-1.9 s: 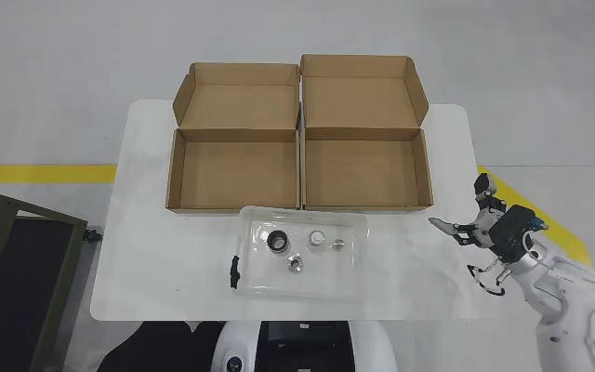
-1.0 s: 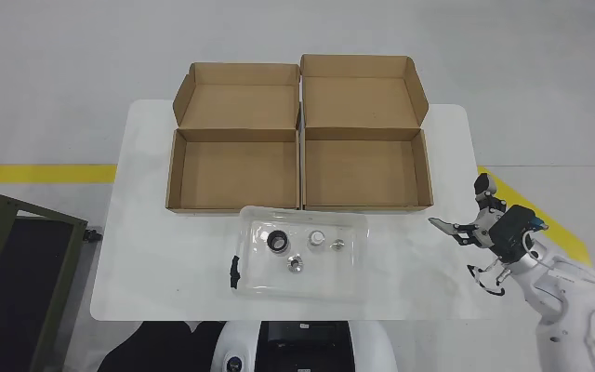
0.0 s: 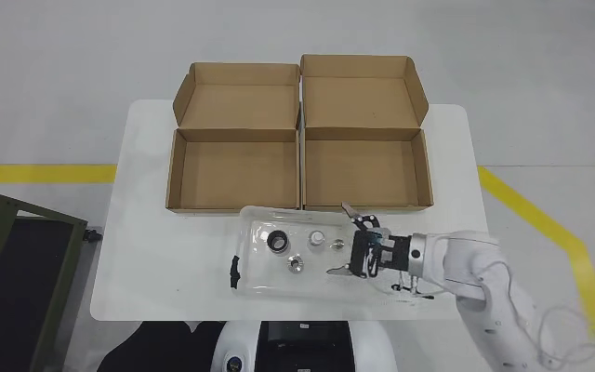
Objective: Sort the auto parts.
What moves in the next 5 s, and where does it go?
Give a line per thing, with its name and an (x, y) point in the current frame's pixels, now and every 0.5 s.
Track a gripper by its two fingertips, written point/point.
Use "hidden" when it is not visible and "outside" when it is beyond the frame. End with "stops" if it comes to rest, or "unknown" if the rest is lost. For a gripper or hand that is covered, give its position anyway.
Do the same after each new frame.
white plastic dropper bottle: (316, 239) (316, 239) (316, 239) (316, 239) (316, 240) (317, 242) (325, 235) (344, 214) (363, 193) (361, 188) (347, 188)
robot's right gripper: (328, 275)/(339, 206) (311, 279)/(317, 212) (308, 278)/(314, 215) (307, 272)/(313, 219) (306, 250)/(309, 231) (305, 256)/(307, 234) (301, 243)/(303, 218) (316, 221)/(319, 191) (345, 203)/(350, 168) (359, 204)/(366, 167) (336, 204)/(341, 172)

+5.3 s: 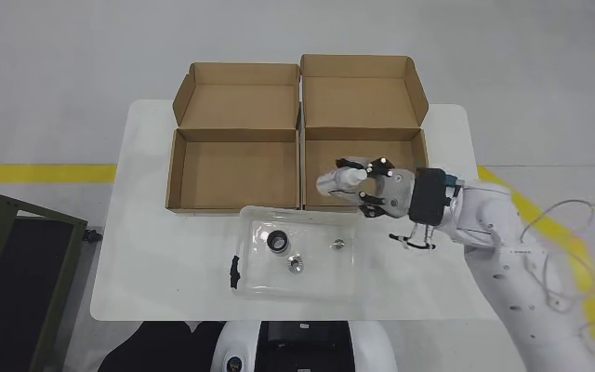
white plastic dropper bottle: (340, 180) (327, 168) (325, 164) (323, 161) (322, 160) (323, 164) stops
robot's right gripper: (330, 190)/(336, 163) (314, 175)/(321, 154) (311, 167)/(317, 149) (311, 165)/(317, 148) (310, 168)/(316, 152) (310, 178)/(320, 147) (316, 183)/(336, 128) (321, 226)/(338, 159) (319, 267)/(328, 198) (325, 283)/(328, 218) (330, 282)/(333, 221)

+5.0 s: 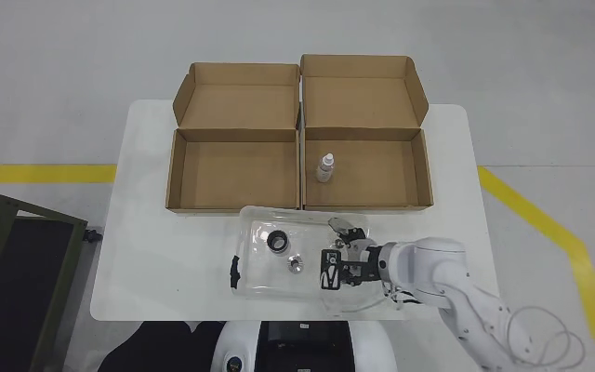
small oil bottle with silver cap: (338, 245) (338, 245) (338, 245) (338, 245) (330, 245) (315, 242) (313, 223) (325, 195) (339, 179) (338, 179) (333, 179)
robot's right gripper: (330, 282)/(333, 221) (333, 278)/(335, 222) (331, 266)/(334, 228) (333, 255)/(335, 232) (330, 247)/(330, 237) (311, 248)/(312, 237) (300, 235)/(302, 222) (319, 200)/(323, 184) (343, 185)/(350, 165) (334, 190)/(339, 171) (332, 184)/(336, 170)

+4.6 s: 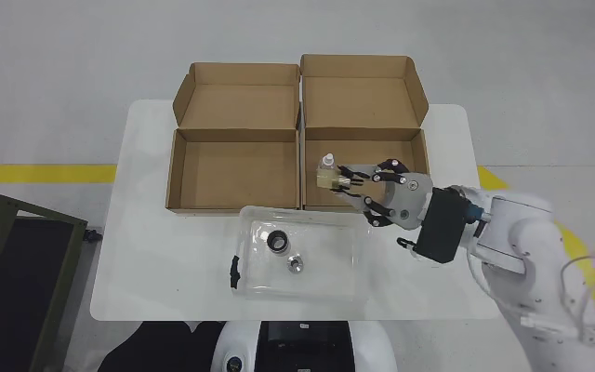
small oil bottle with silver cap: (334, 179) (333, 179) (340, 184) hidden hidden hidden hidden hidden (348, 173) stops
robot's right gripper: (332, 187)/(337, 170) (332, 184)/(337, 171) (337, 188)/(341, 177) (345, 181)/(349, 171) (351, 175)/(355, 167) (346, 176)/(349, 168) (339, 182)/(348, 159) (338, 184)/(349, 156) (334, 224)/(345, 180) (319, 267)/(322, 219) (307, 284)/(303, 239)

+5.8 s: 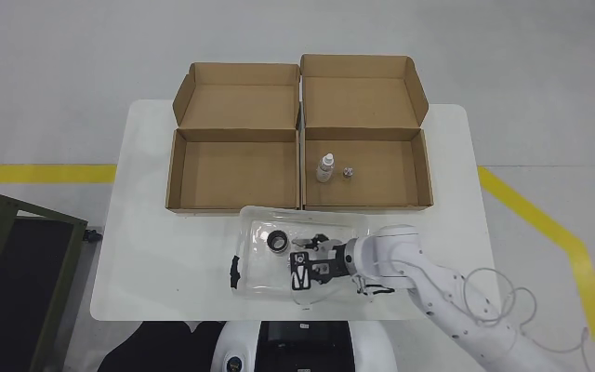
silver metal socket: (296, 265) (296, 265) (295, 265) (294, 263) (291, 261) (286, 253) (290, 234) (306, 210) (325, 187) (310, 194) (280, 198)
robot's right gripper: (300, 279)/(297, 238) (297, 285)/(293, 246) (294, 279)/(291, 250) (292, 272)/(290, 255) (291, 272)/(289, 253) (281, 266)/(280, 245) (283, 251)/(282, 226) (297, 226)/(297, 198) (319, 202)/(322, 170) (301, 209)/(303, 179) (271, 210)/(272, 186)

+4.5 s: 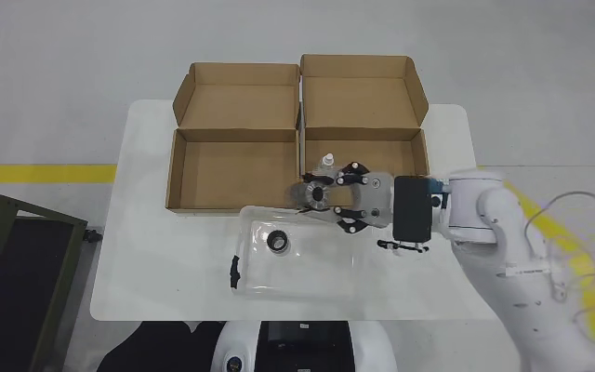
silver metal socket: (310, 194) (280, 198) (265, 189) (251, 181) hidden hidden hidden hidden hidden hidden (241, 186)
robot's right gripper: (301, 209)/(303, 179) (271, 210)/(272, 186) (258, 201)/(260, 179) (246, 191)/(249, 172) (235, 188)/(238, 171) (231, 186)/(234, 170) (229, 191)/(233, 176) (229, 194)/(235, 172) (218, 205)/(228, 149) (226, 223)/(234, 157) (254, 262)/(257, 192)

